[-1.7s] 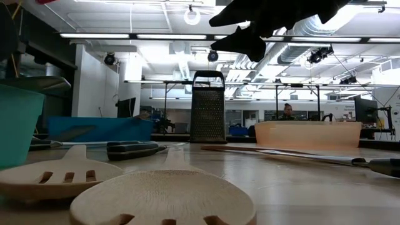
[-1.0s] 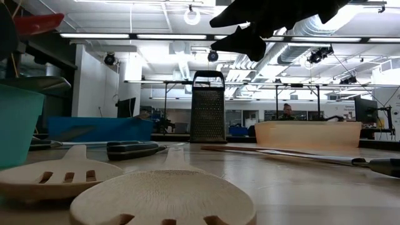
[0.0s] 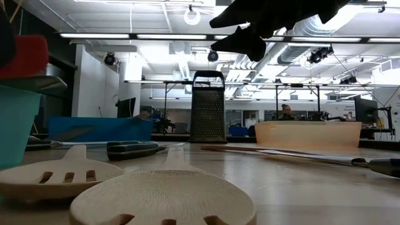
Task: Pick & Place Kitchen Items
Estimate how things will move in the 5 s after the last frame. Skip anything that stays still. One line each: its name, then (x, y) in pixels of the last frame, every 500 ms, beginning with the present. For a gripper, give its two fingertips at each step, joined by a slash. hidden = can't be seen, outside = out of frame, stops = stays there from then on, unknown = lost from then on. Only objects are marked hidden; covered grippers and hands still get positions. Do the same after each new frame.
red spatula: (22, 60) (19, 76) (17, 85) stops
robot's left gripper: outside outside outside outside outside (15, 77)/(23, 78) (26, 83)/(38, 87) (31, 86)/(44, 91) (16, 105)/(28, 111) (20, 113)/(35, 119) (17, 122)/(31, 130)
robot's right gripper: (213, 25)/(213, 46) (213, 26)/(214, 47) (213, 30)/(214, 50) (214, 31)/(215, 51) (214, 33)/(215, 51) (212, 37)/(214, 54) (212, 37)/(214, 54) (212, 37)/(215, 55) (216, 47)/(219, 63) stops

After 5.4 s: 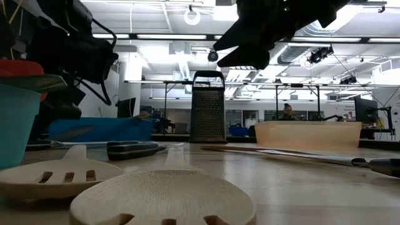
black spatula: (55, 137) (55, 137) (52, 131) (58, 121) (68, 109) (64, 114) (69, 80) (50, 56) (29, 40) (20, 29) (16, 23)
robot's left gripper: (12, 134)/(26, 143) (12, 140)/(23, 146) (17, 140)/(19, 141) (39, 129)/(39, 129) (47, 116)/(47, 116) (36, 116)/(36, 116) (49, 89)/(49, 89) (16, 63)/(16, 63) outside outside outside

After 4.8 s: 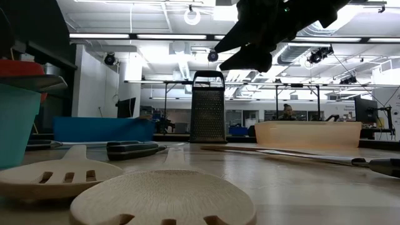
black spatula: (17, 20) (14, 28) (10, 36) (7, 43) (5, 47) (4, 49) stops
robot's left gripper: outside outside outside outside outside outside outside outside outside outside (122, 26)/(125, 29)
robot's right gripper: (217, 50)/(221, 67) (218, 52)/(222, 69) (218, 52)/(222, 69) (218, 52)/(222, 69) (218, 52)/(222, 69) (218, 52)/(222, 69) (218, 52)/(222, 69) (219, 53)/(223, 70) (223, 55)/(227, 75) (225, 55)/(228, 75) (226, 59)/(230, 78)

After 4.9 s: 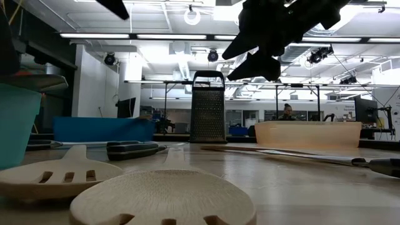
robot's left gripper: (125, 21)/(128, 22) (85, 34)/(90, 34) (52, 69)/(66, 72) (83, 93)/(94, 94) (63, 111)/(74, 112) (55, 123)/(63, 125) (49, 125)/(54, 128) (38, 133)/(42, 137) (30, 147)/(34, 151) (30, 150)/(31, 151) (44, 145)/(44, 146)
robot's right gripper: (225, 57)/(229, 77) (228, 62)/(232, 81) (224, 61)/(231, 80) (222, 65)/(231, 81) (225, 70)/(232, 82) (225, 69)/(232, 81) (225, 69)/(232, 82) (226, 70)/(232, 83) (226, 70)/(233, 83) (226, 70)/(233, 83) (231, 76)/(238, 88)

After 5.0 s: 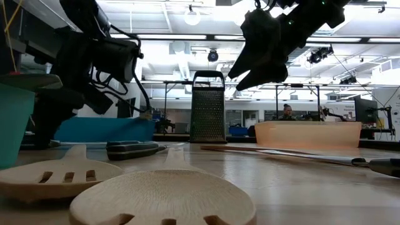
black-handled knife: (65, 144) (76, 124) (119, 94) (158, 59) (176, 24) (181, 6) (181, 3) (181, 2) (184, 1) (187, 2) (189, 6)
robot's left gripper: (44, 145)/(44, 146) (66, 126)/(66, 127) (115, 101)/(115, 99) (158, 69)/(159, 67) (179, 32)/(178, 28) (184, 10)/(183, 6) (185, 6)/(183, 2) (185, 4)/(184, 0) (186, 1)/outside (191, 3)/outside (191, 11)/(188, 3)
robot's right gripper: (231, 76)/(238, 88) (231, 77)/(239, 89) (232, 76)/(239, 90) (231, 73)/(238, 86) (209, 31)/(213, 48) (199, 16)/(202, 34) (188, 7)/(192, 25) (183, 4)/(188, 20) (183, 8)/(187, 21) (184, 11)/(186, 19) (184, 17)/(185, 22)

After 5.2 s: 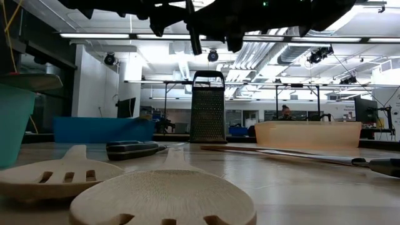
black-handled knife: (189, 7) (221, 17) (250, 39) (272, 70) (285, 89) (298, 108) (308, 117) (308, 121) (304, 122) hidden hidden
robot's left gripper: (192, 14)/outside (176, 25)/(175, 12) (170, 29)/(169, 15) (169, 29)/(168, 15) (169, 31)/(168, 17) (168, 32)/(167, 19) (167, 34)/(166, 20) stops
robot's right gripper: (187, 20)/(188, 25) (218, 30)/(220, 33) (259, 53)/(261, 54) (283, 81)/(286, 80) (304, 101)/(307, 98) (317, 118)/(318, 115) (330, 118)/(330, 114) (320, 124)/(320, 121) (319, 126)/(319, 123) (319, 129)/(318, 125) (315, 129)/(319, 124)

